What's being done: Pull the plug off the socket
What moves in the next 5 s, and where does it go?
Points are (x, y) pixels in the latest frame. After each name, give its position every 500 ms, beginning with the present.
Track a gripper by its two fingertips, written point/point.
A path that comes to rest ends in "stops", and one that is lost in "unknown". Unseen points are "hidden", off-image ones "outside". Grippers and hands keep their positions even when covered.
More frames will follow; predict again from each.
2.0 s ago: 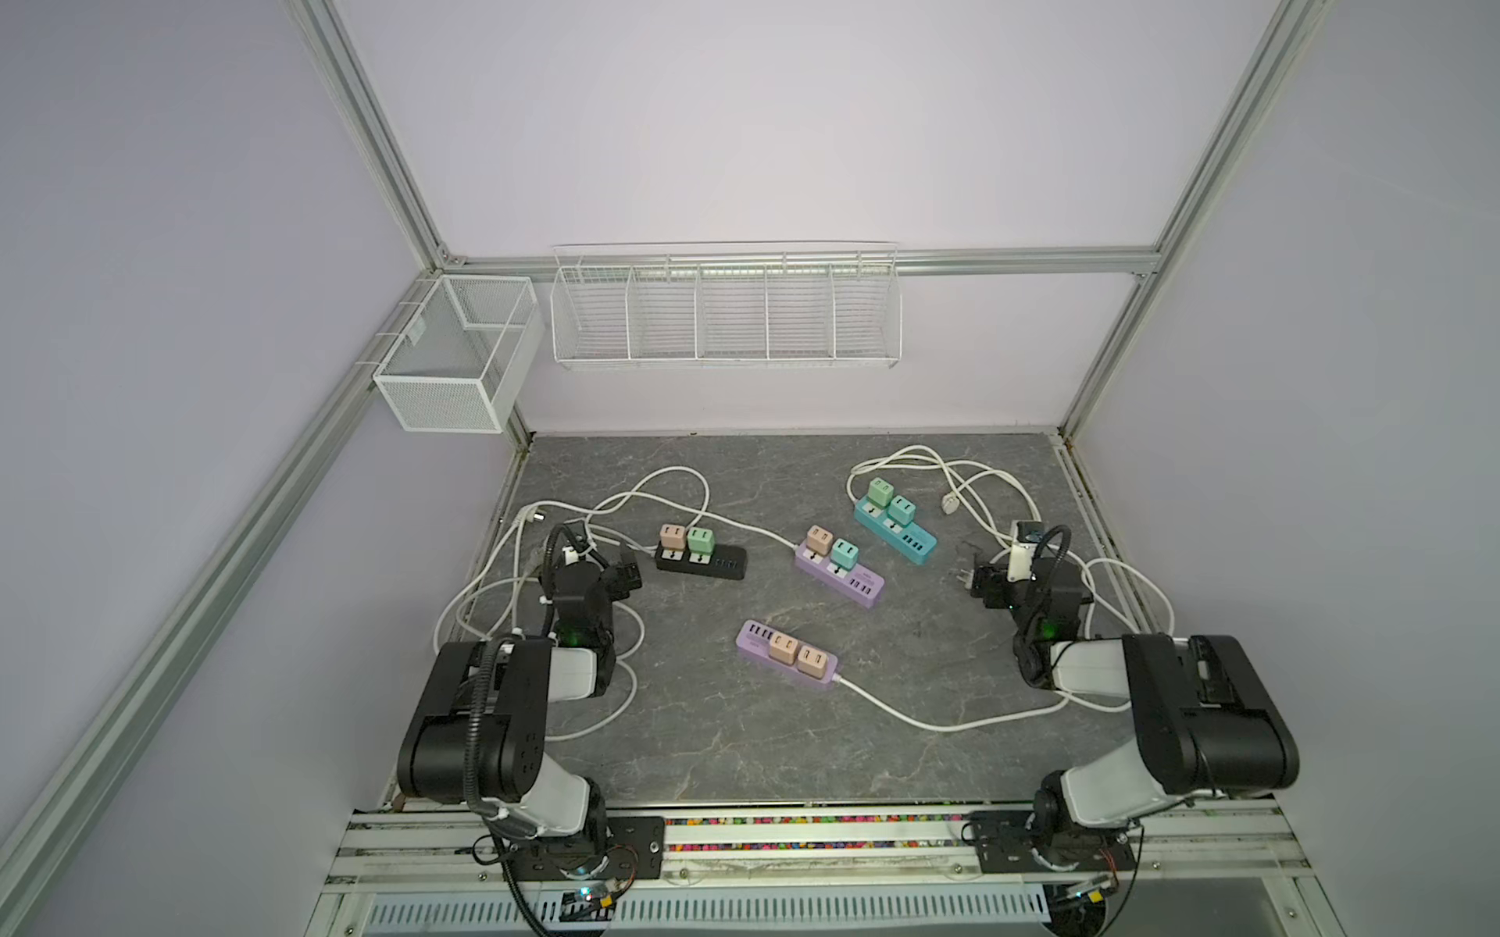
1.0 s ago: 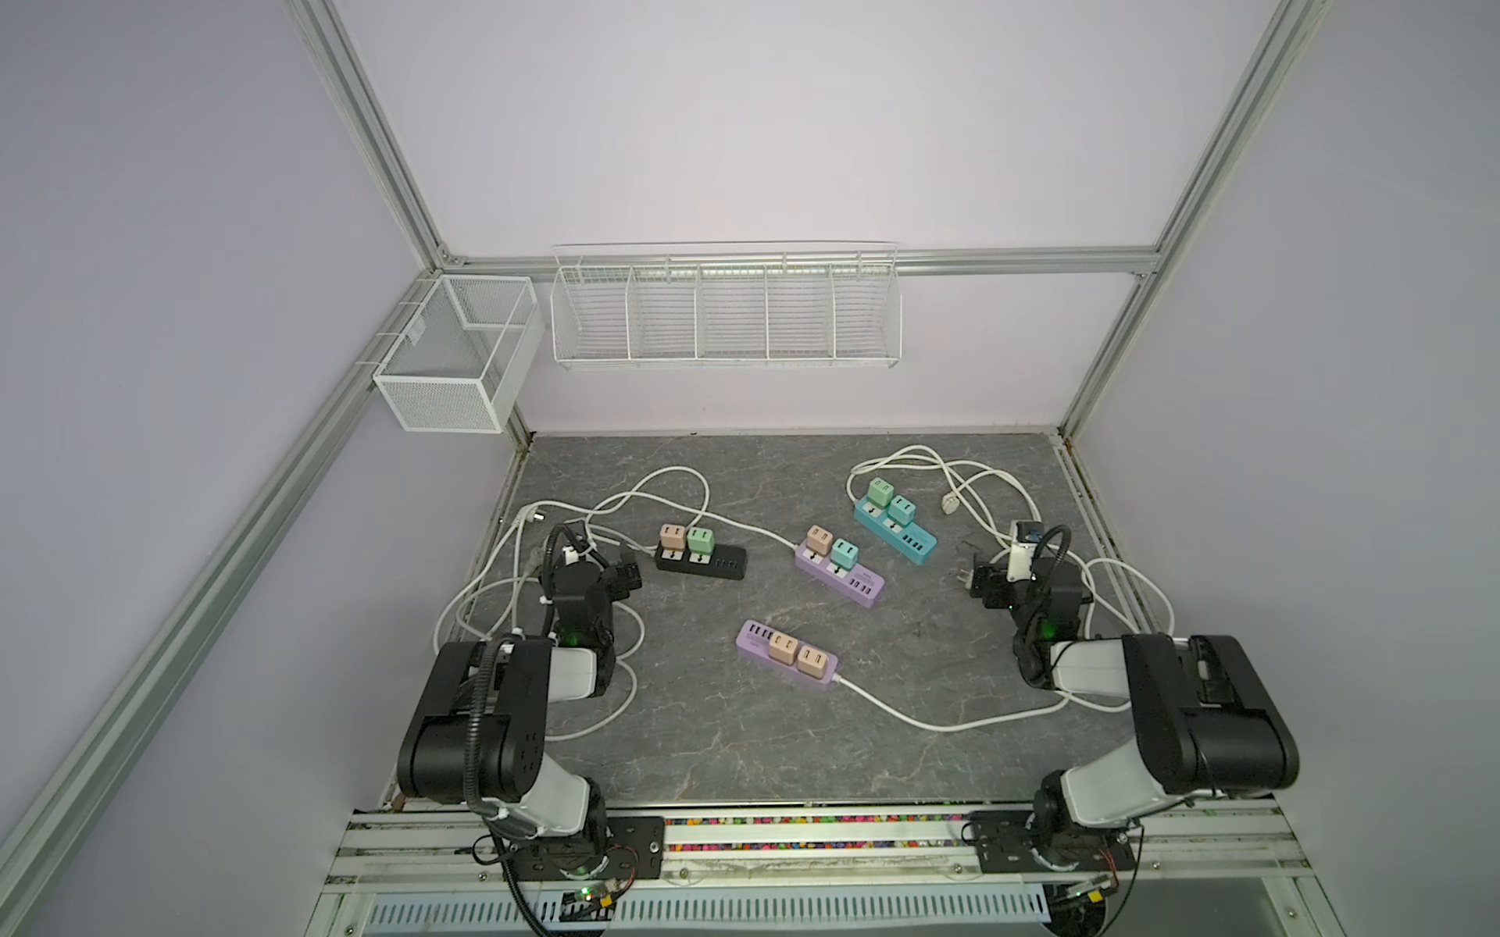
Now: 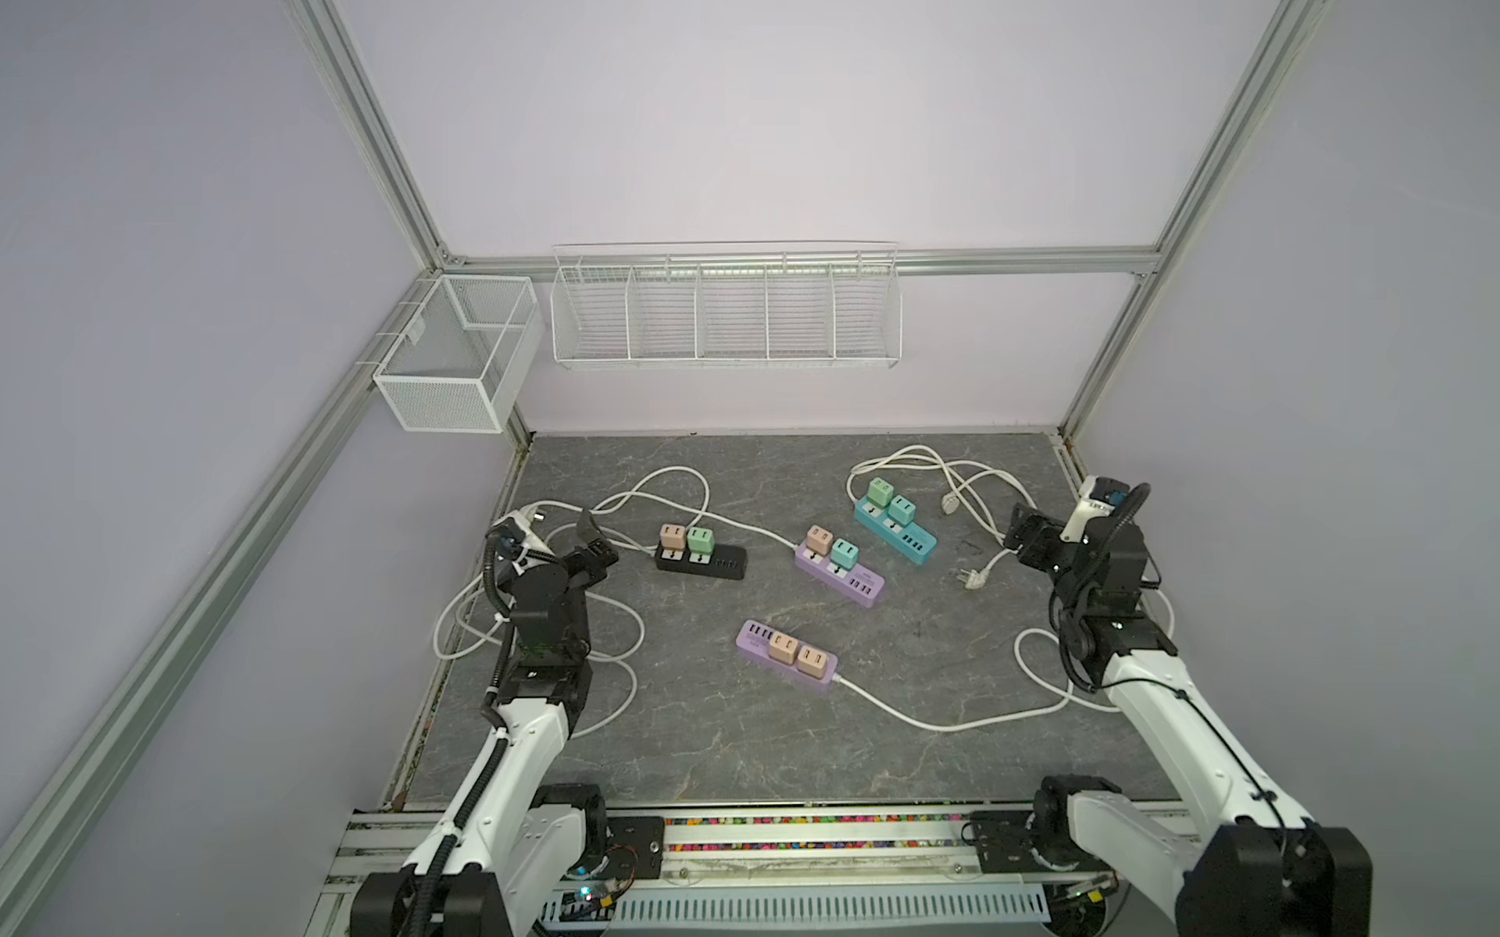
black power strip: (701, 560) (701, 560) (701, 560) (701, 560) (701, 560) (700, 560) (699, 560) (698, 560) (725, 570) (755, 582) (762, 587)
pink cube plug: (673, 536) (673, 536) (673, 536) (673, 536) (673, 536) (672, 536) (671, 536) (670, 536) (696, 539) (724, 542) (734, 546)
green cube plug: (701, 539) (701, 539) (701, 539) (701, 539) (701, 539) (700, 539) (699, 539) (698, 539) (721, 548) (746, 559) (757, 565)
left gripper: (591, 520)/(616, 555) (598, 552)/(622, 578) (630, 560)/(646, 585) (638, 560)/(653, 584) (647, 560)/(660, 582) (654, 559)/(665, 580) (654, 556)/(664, 575) (654, 553)/(663, 572) (654, 555)/(664, 574) (657, 559)/(668, 578) (672, 564)/(681, 584)
right gripper: (1005, 546)/(1015, 511) (954, 569)/(958, 533) (879, 576)/(871, 540) (820, 577)/(821, 543) (762, 578)/(771, 547) (714, 579)/(730, 550) (711, 579)/(723, 548) (710, 577)/(720, 548) (738, 589)/(751, 563) (768, 604)/(785, 580) (772, 604)/(788, 581)

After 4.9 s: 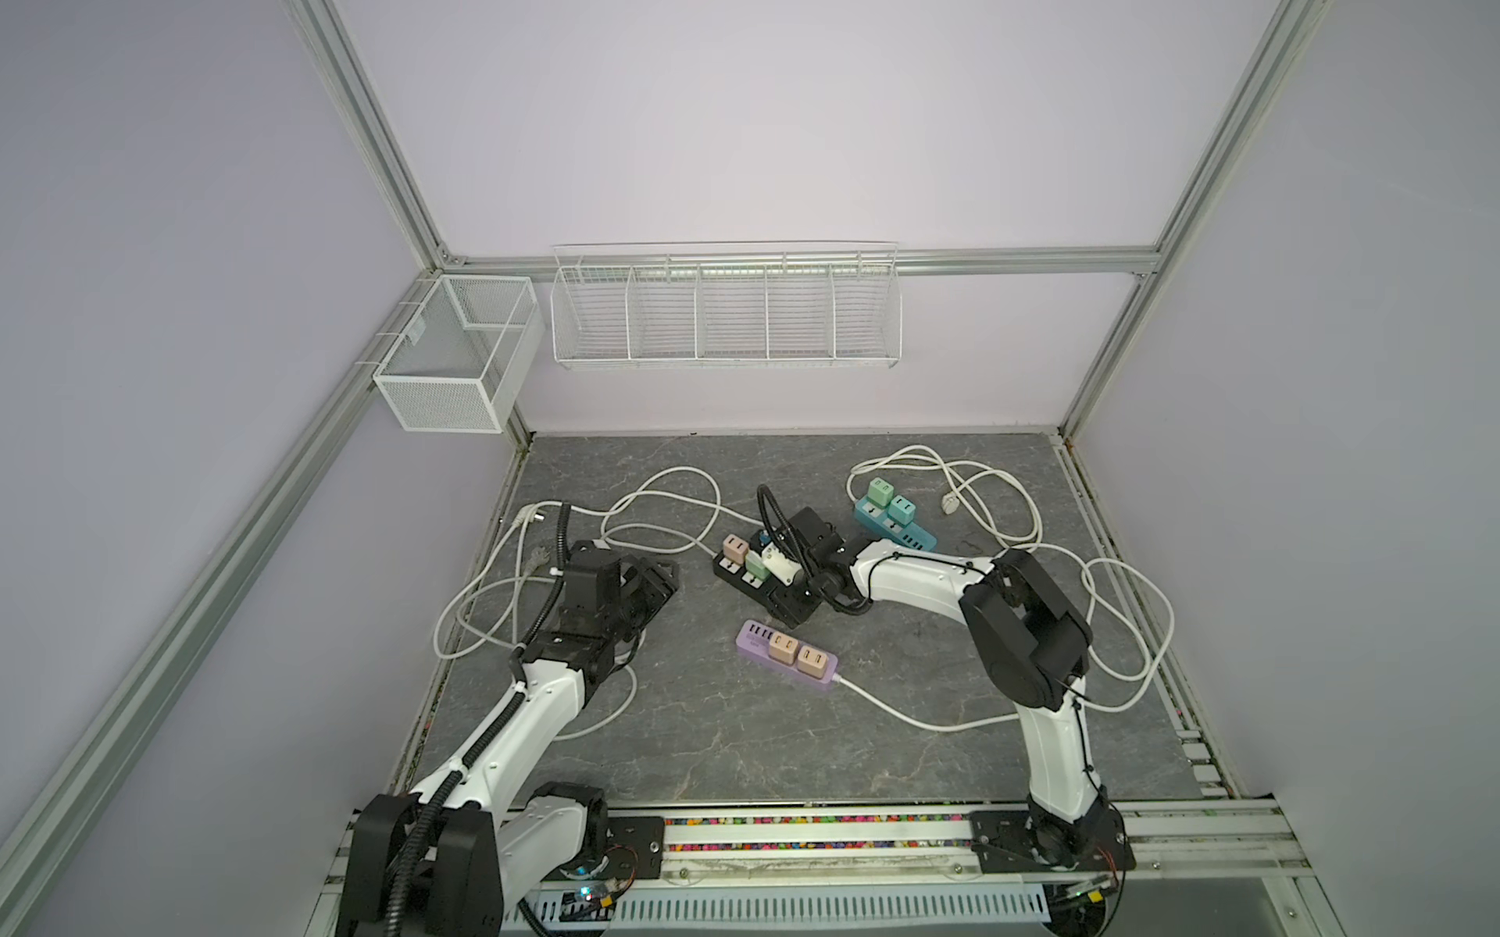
left gripper: (668, 565)/(677, 586) (687, 560)/(696, 579) (703, 555)/(710, 574) stops
right gripper: (776, 611)/(792, 588) (757, 572)/(774, 551) (734, 562)/(750, 541) stops

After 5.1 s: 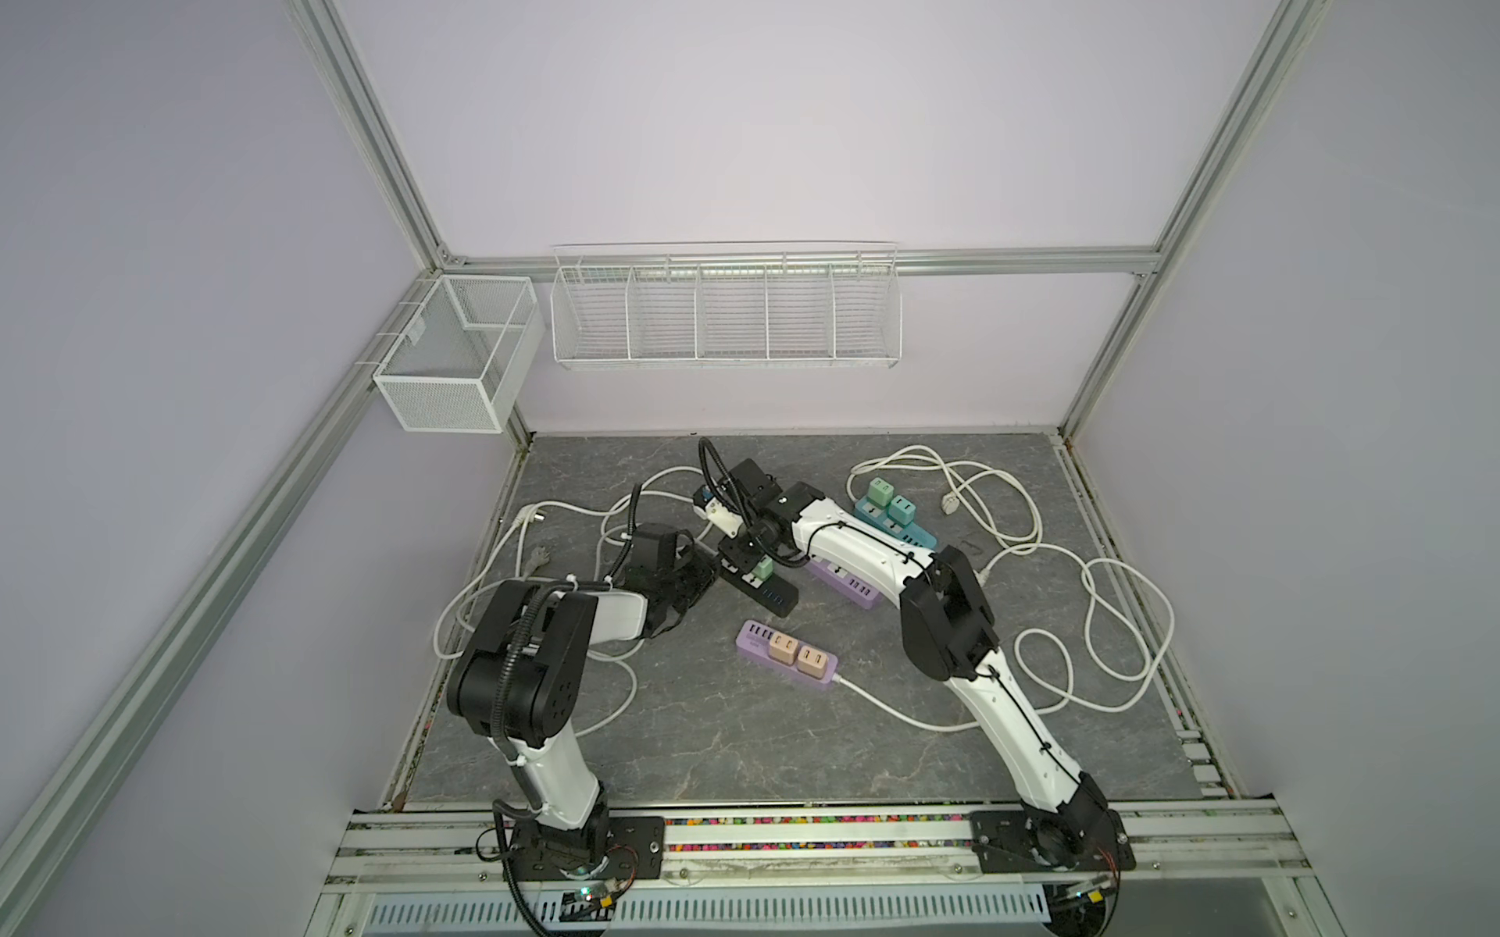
left gripper: (715, 555)/(720, 567) (712, 555)/(717, 565) (712, 555)/(717, 565) (711, 555)/(716, 566) (701, 555)/(709, 574) (681, 553)/(690, 574) (647, 588)/(658, 611) (634, 614)/(643, 638) (633, 616)/(642, 640) (633, 615)/(642, 638) (634, 603)/(645, 628)
right gripper: (727, 558)/(743, 541) (727, 558)/(743, 541) (724, 554)/(741, 537) (725, 543)/(742, 527) (730, 528)/(746, 512) (733, 545)/(747, 528) (683, 576)/(693, 558) (660, 603)/(667, 584) (656, 613)/(663, 592) (661, 617)/(660, 588) (673, 600)/(665, 568)

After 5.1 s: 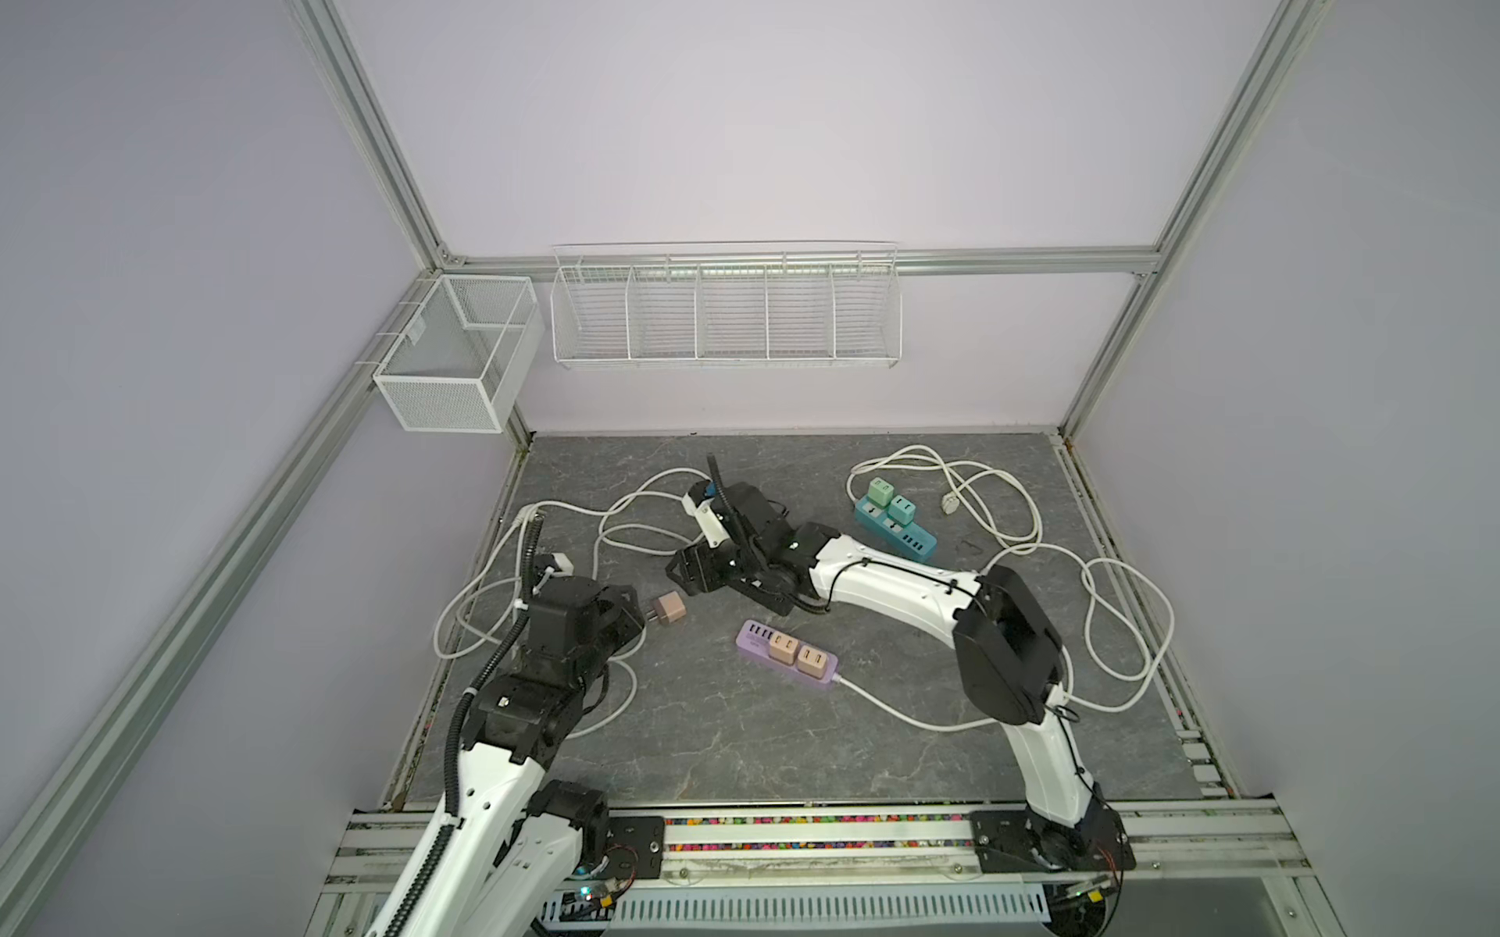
left gripper: (635, 597)/(647, 623) (659, 575)/(671, 597) (691, 567)/(698, 588) (710, 562)/(720, 581) (717, 560)/(727, 581) (719, 560)/(728, 581) (720, 559)/(730, 580) stops
right gripper: (677, 590)/(668, 560) (743, 573)/(734, 542) (769, 572)/(762, 541) (766, 576)/(769, 546) (755, 572)/(764, 546) stops

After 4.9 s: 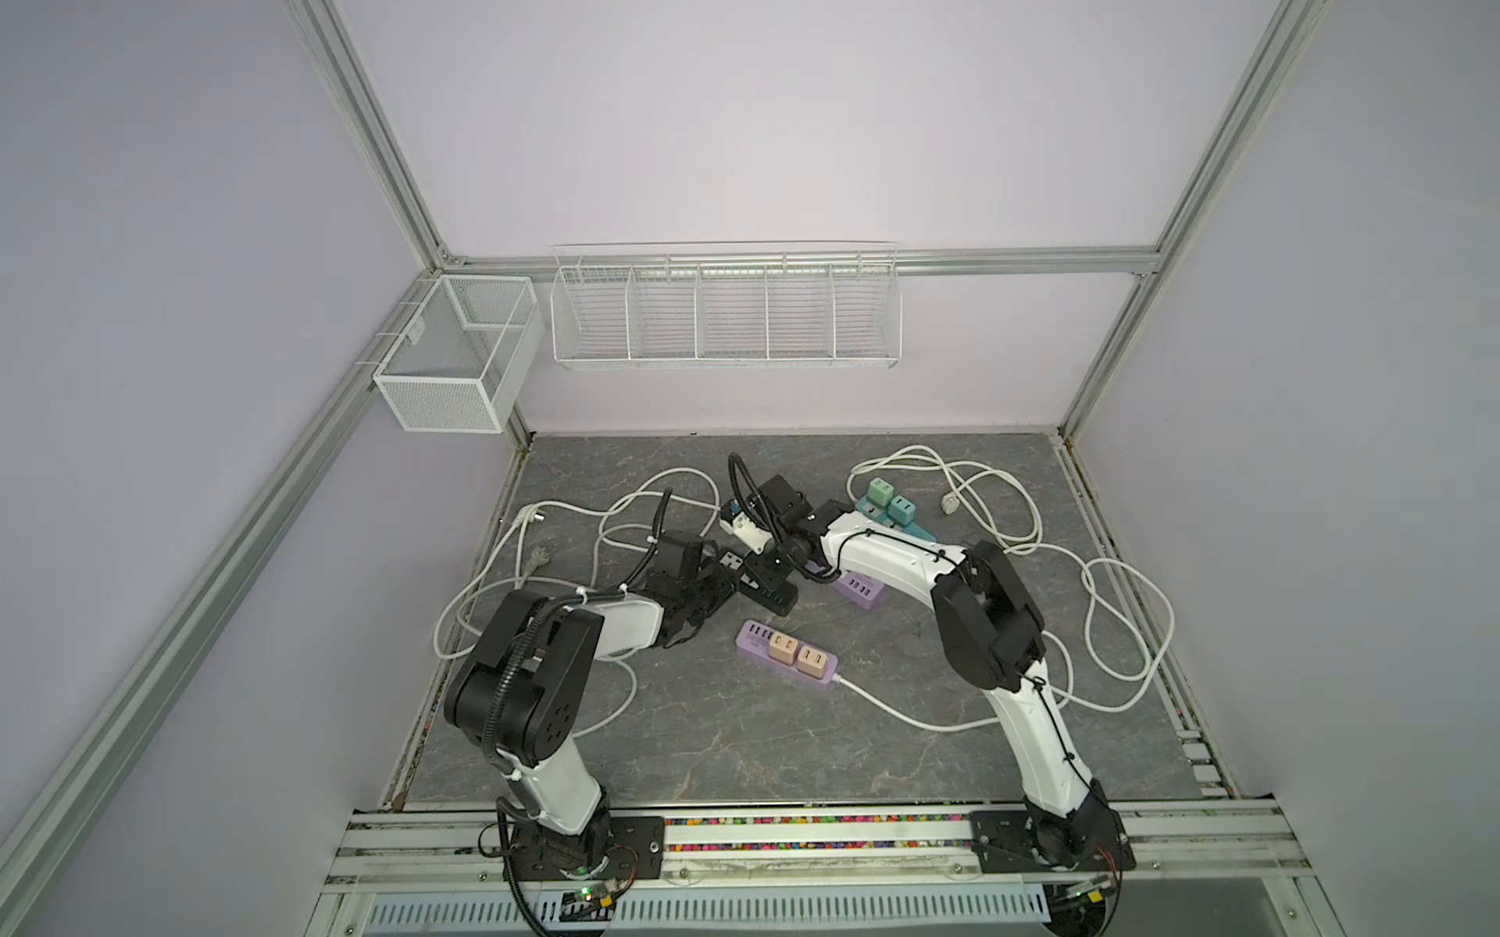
left gripper: (727, 558)/(741, 581) (727, 558)/(741, 581) (727, 558)/(741, 581) (724, 555)/(736, 576) (723, 554)/(736, 576) (721, 552)/(735, 576) (716, 543)/(730, 576) (696, 537)/(710, 574) (659, 567)/(670, 600) (654, 583)/(666, 618) (654, 588)/(668, 625)
right gripper: (750, 574)/(766, 555) (750, 574)/(766, 555) (750, 574)/(766, 555) (750, 572)/(766, 553) (751, 569)/(767, 550) (753, 561)/(769, 543) (760, 554)/(775, 535) (756, 557)/(768, 538) (734, 579)/(743, 560) (705, 600)/(712, 581) (696, 604)/(703, 586)

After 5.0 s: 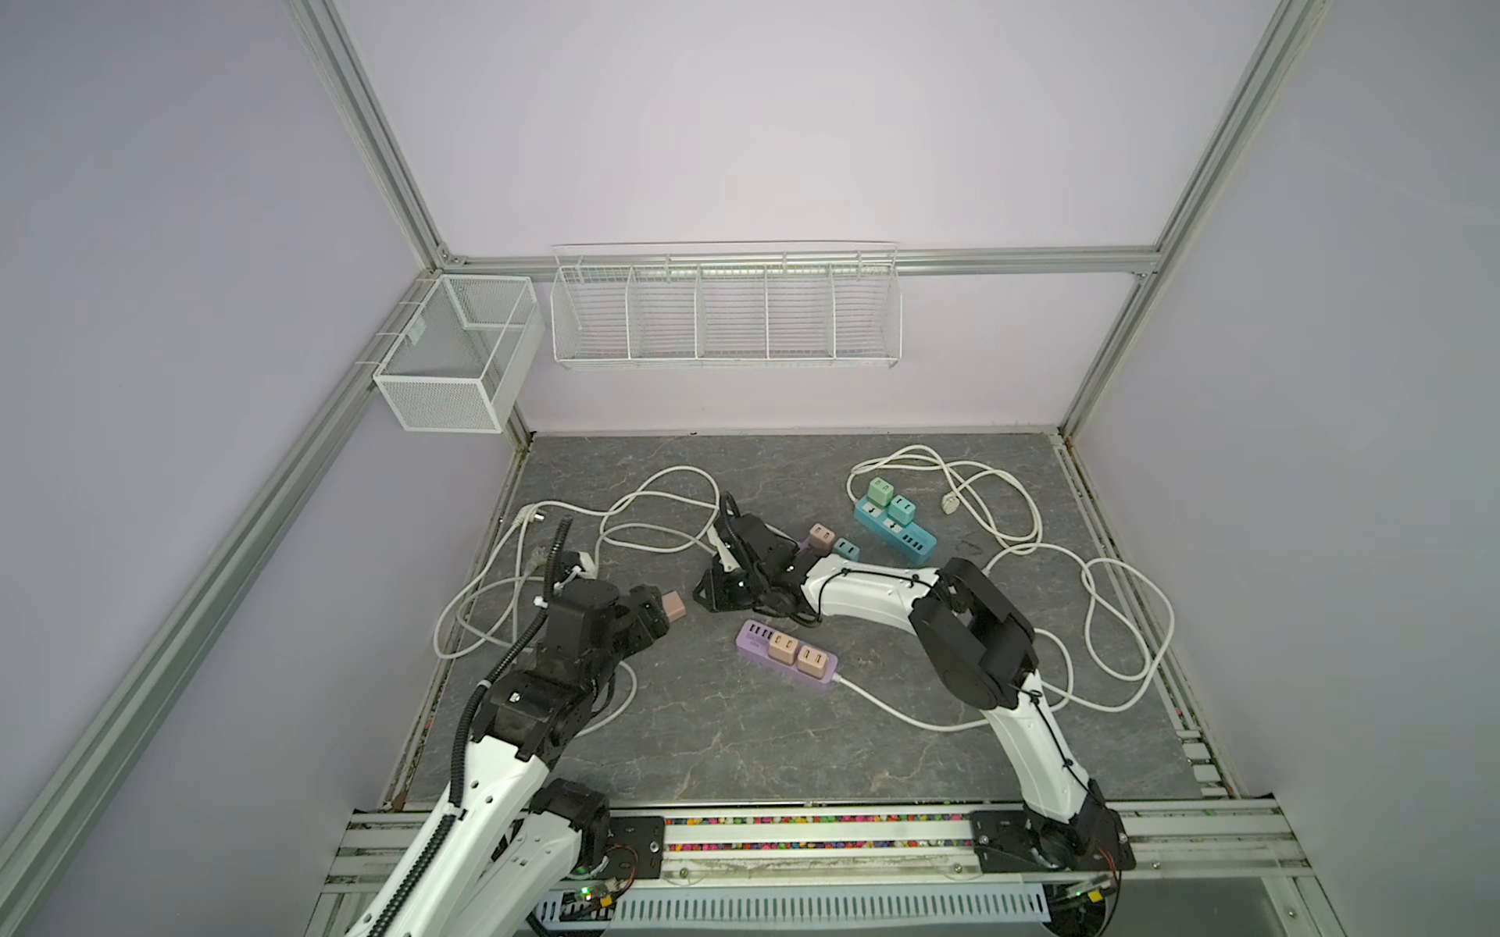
left gripper: (654, 588)/(668, 625) (655, 589)/(670, 625) (656, 590)/(673, 625) (659, 585)/(673, 622) (662, 573)/(676, 610) (686, 554)/(700, 587) (723, 530)/(735, 558) (755, 502)/(764, 530) (762, 495)/(771, 523) stops
right gripper: (696, 604)/(703, 586) (694, 609)/(700, 588) (692, 614)/(696, 590) (695, 616)/(690, 581) (720, 584)/(710, 551) (777, 565)/(768, 532) (833, 551)/(827, 517) (897, 543)/(893, 509) (907, 555)/(909, 525) (902, 551)/(915, 528) (895, 553)/(912, 534)

